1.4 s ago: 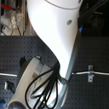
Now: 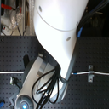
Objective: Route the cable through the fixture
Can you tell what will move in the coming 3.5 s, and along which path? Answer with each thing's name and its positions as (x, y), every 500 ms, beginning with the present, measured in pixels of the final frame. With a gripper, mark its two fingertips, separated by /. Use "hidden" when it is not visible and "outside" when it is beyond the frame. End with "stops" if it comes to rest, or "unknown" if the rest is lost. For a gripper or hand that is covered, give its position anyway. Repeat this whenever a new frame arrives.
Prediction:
robot gripper: (43, 74)/(44, 71) (41, 71)/(42, 69) (40, 71)/(40, 68) (37, 72)/(37, 70) (34, 74)/(34, 71) (34, 73)/(34, 71) (34, 73)/(34, 71) (33, 73)/(33, 71)

